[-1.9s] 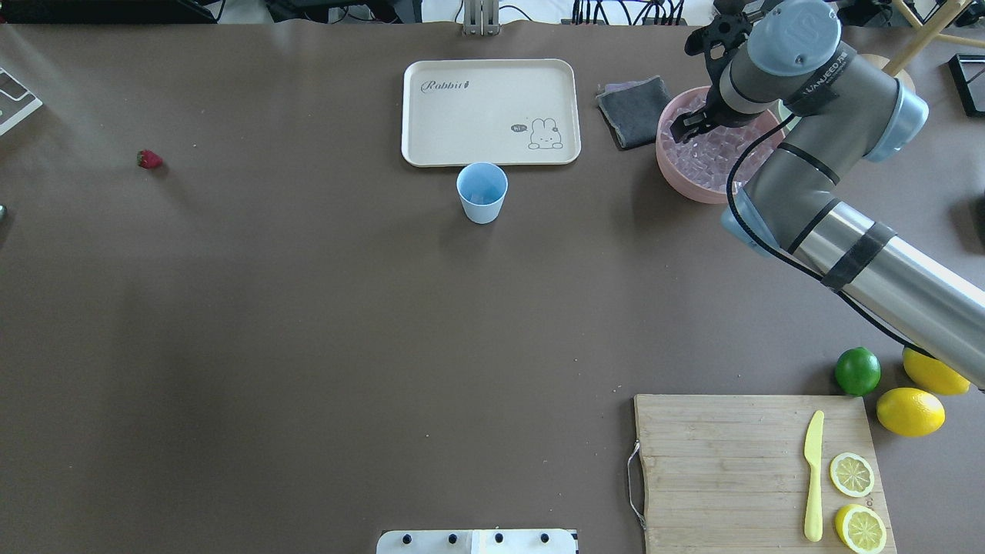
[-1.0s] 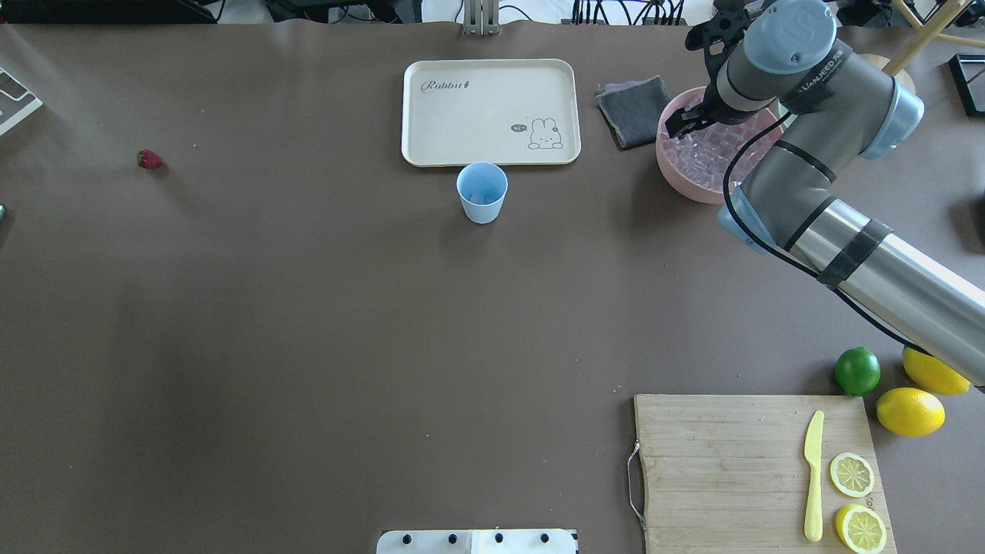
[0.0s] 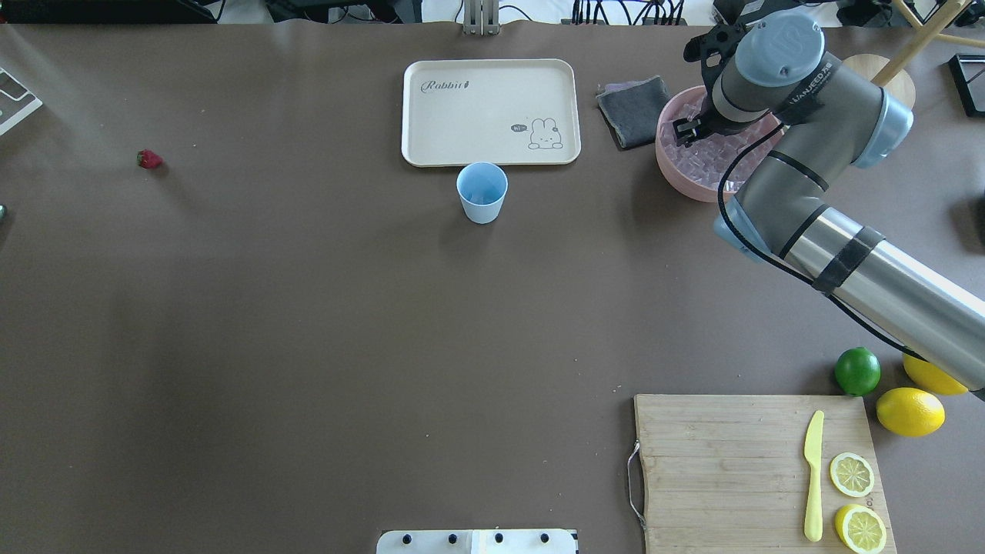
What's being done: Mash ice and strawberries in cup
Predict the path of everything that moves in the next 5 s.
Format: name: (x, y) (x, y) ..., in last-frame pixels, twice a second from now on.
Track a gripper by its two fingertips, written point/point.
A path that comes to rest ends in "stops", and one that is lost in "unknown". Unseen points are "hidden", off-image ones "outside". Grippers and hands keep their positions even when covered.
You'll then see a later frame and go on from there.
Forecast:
clear ice cube: (697, 119) (697, 119) (697, 119) (697, 119) (697, 119) (697, 119) (697, 119) (697, 119) (697, 119) (697, 113) (705, 90)
robot's right gripper: (689, 143)/(733, 129) (709, 141)/(710, 140) (709, 131)/(709, 131) (710, 125)/(722, 123) (700, 114)/(754, 110) (690, 116)/(746, 112) (689, 121)/(745, 116) (692, 125)/(745, 120) (708, 126)/(726, 124) (711, 122)/(724, 121) (713, 93)/(726, 93)

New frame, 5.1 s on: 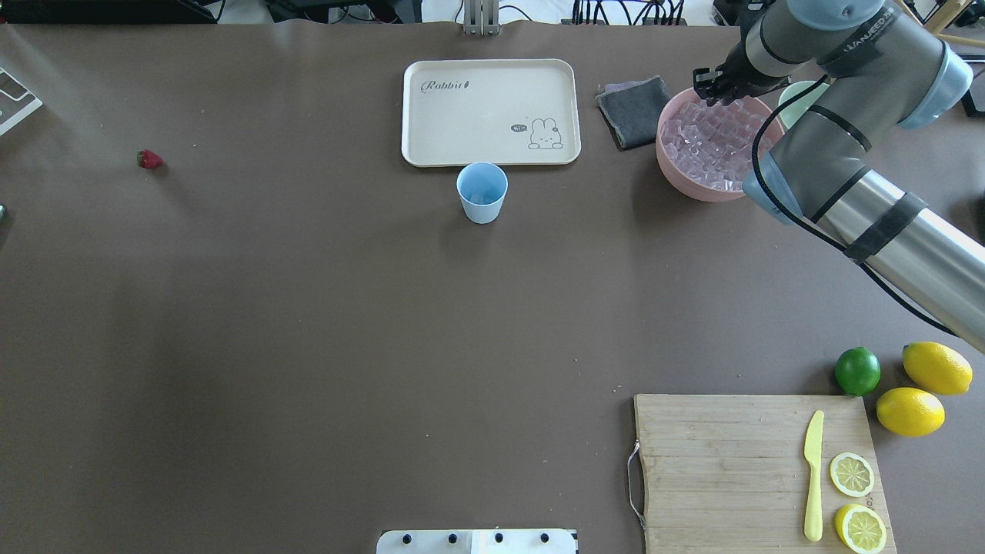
clear ice cube: (706, 88) (663, 55) (560, 86) (484, 116) (482, 140) (480, 165) (479, 184) (481, 187) stops
robot's right gripper: (711, 88)/(723, 87) (637, 53)/(651, 53) (538, 89)/(551, 87) (490, 129)/(502, 125) (484, 155)/(496, 151) (490, 176)/(502, 172) (493, 182)/(505, 178) (490, 187)/(502, 183) (481, 189)/(502, 182) (466, 175)/(521, 156) (542, 115)/(598, 103)

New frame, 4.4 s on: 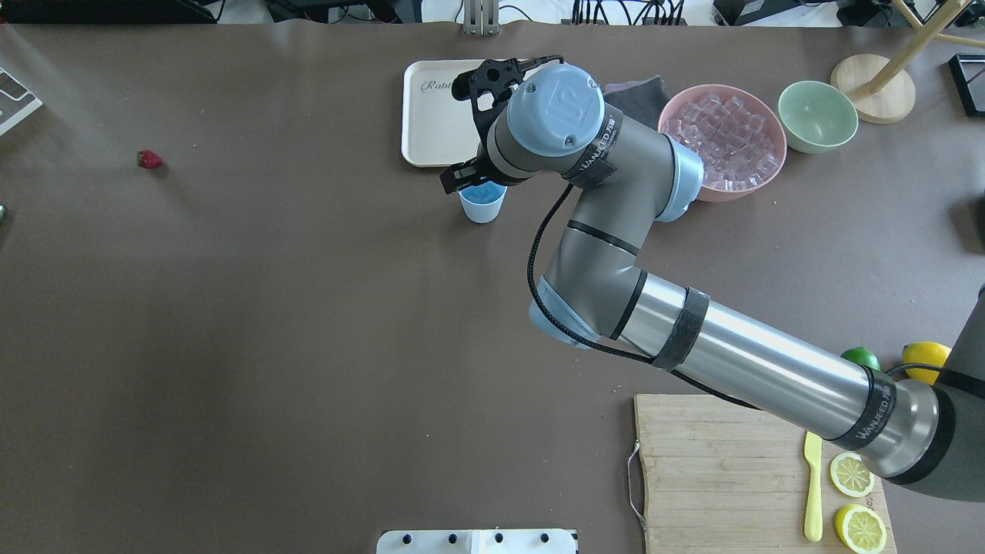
robot's left gripper: outside outside (6, 84)/(57, 101) (58, 95)/(107, 109) (82, 126)/(129, 139) (94, 137)/(141, 151) (106, 136)/(153, 149) (125, 146)/(170, 160) (130, 157)/(172, 171) (131, 161)/(168, 172) (139, 164)/(158, 169)
robot's right gripper: (465, 184)/(514, 167) (510, 131)/(566, 117) (675, 68)/(731, 62) (844, 69)/(901, 66) (928, 90)/outside (978, 106)/outside outside outside outside outside outside

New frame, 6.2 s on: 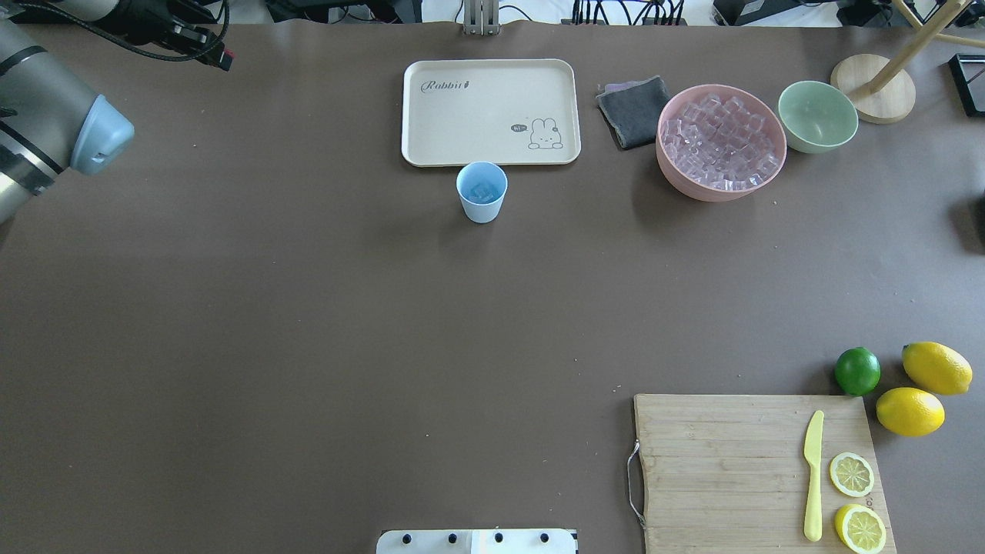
red strawberry: hidden hidden hidden (459, 160) (475, 172) (485, 183) stops
robot's left gripper: (216, 63)/(234, 68) (310, 80)/(326, 85) (380, 113)/(397, 118) (435, 153)/(453, 159) (464, 177)/(481, 183) (480, 179)/(497, 185) (454, 149)/(495, 163) (352, 81)/(393, 92) (194, 50)/(238, 54) (66, 54)/(110, 52) outside/(31, 95)

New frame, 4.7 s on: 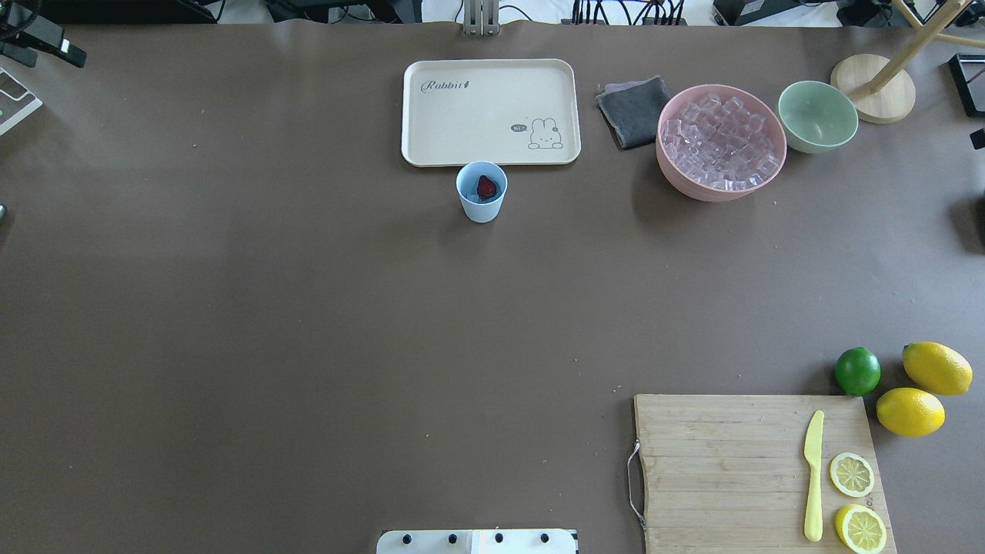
steel muddler with black tip: (0, 220) (0, 220) (0, 220) (0, 220) (0, 220) hidden hidden hidden (0, 202) (23, 138) (103, 85)
robot's left gripper: (40, 63)/(85, 64) outside/(17, 109) outside/(8, 154) outside outside outside/(17, 225) outside/(18, 236) outside/(14, 237) outside/(13, 209) (35, 108)/(50, 113) (101, 2)/(115, 6)

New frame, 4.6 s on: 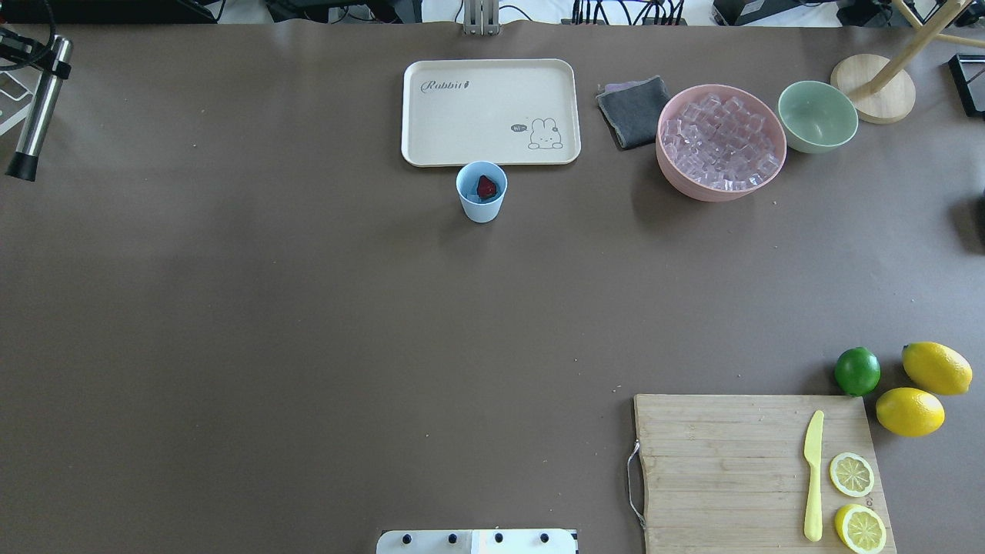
steel muddler with black tip: (40, 108) (130, 76) (266, 67) (381, 84) (437, 75) (460, 60) (476, 56) (485, 77) (487, 96) (488, 109) (488, 117)
robot's left gripper: (55, 72)/(70, 76) outside (271, 21)/(283, 25) (392, 43)/(405, 47) (439, 18)/(454, 22) (448, 9)/(464, 15) (473, 1)/(490, 7) (483, 33)/(498, 39) (488, 59)/(503, 65) (486, 65)/(501, 72) (482, 72)/(497, 78)

